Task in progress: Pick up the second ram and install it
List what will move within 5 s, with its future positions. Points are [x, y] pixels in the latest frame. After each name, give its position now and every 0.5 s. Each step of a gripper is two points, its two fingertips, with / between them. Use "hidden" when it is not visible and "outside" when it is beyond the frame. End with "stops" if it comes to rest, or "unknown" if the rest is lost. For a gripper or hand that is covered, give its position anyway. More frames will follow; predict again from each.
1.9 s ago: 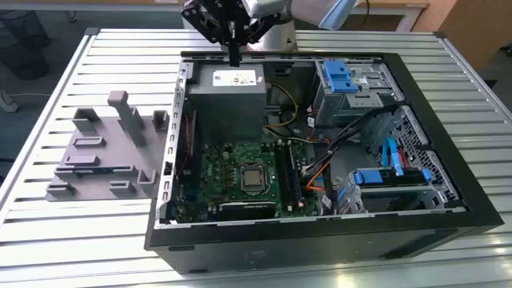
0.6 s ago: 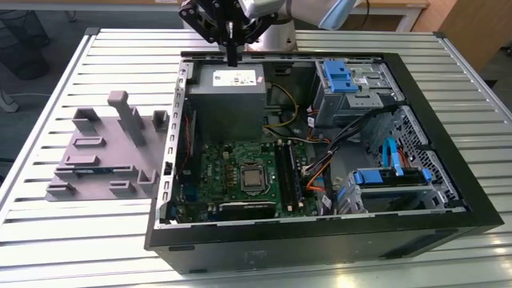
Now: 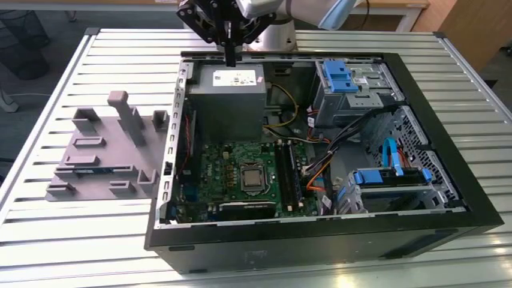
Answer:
gripper: [232, 67]/[232, 67] [230, 67]/[230, 67] [228, 67]/[227, 67] [226, 67]/[225, 67] [225, 67]/[224, 67] [223, 67]/[223, 67] [222, 67]/[221, 67] [220, 67]/[220, 67] stops

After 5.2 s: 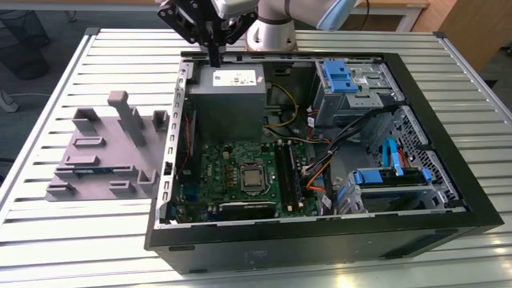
gripper: [217, 67]/[216, 67] [216, 67]/[216, 67] [215, 67]/[215, 67] [215, 67]/[214, 67] [214, 67]/[214, 67] [213, 67]/[212, 67] [212, 68]/[211, 68] [210, 68]/[209, 68] [209, 68]/[208, 68] [201, 68]/[201, 68] [201, 68]/[201, 68]

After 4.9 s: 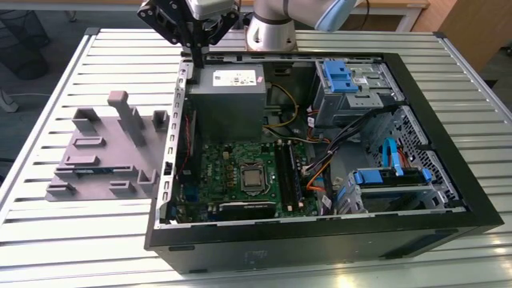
gripper: [201, 68]/[201, 68] [200, 68]/[200, 68] [198, 68]/[198, 68] [196, 68]/[196, 68] [195, 68]/[194, 68] [194, 68]/[193, 68] [190, 68]/[190, 68] [190, 68]/[189, 68] [189, 68]/[188, 68] stops

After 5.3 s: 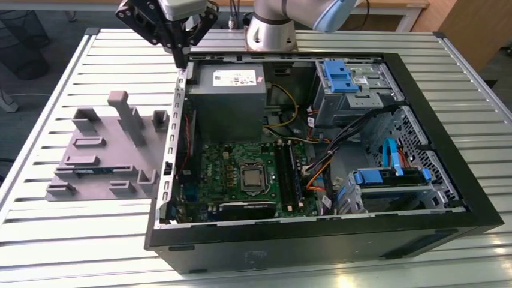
gripper: [184, 69]/[184, 69] [182, 69]/[182, 69] [181, 69]/[180, 69] [180, 69]/[179, 69] [175, 69]/[175, 69] [174, 69]/[174, 69] [172, 69]/[172, 69] stops

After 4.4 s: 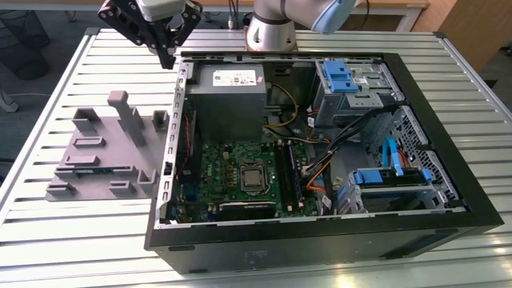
gripper: [170, 69]/[170, 69] [169, 69]/[169, 69] [168, 69]/[168, 69] [166, 69]/[166, 69] [166, 69]/[165, 69] [162, 70]/[162, 70] [160, 70]/[160, 70] stops

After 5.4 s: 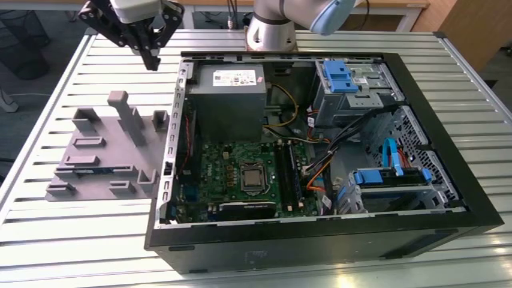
gripper: [155, 70]/[155, 70] [154, 70]/[154, 70] [153, 70]/[153, 70] [151, 70]/[151, 70] [149, 70]/[149, 70] [146, 71]/[146, 71] [143, 71]/[142, 71] [140, 71]/[139, 71] [137, 71]/[137, 71] stops

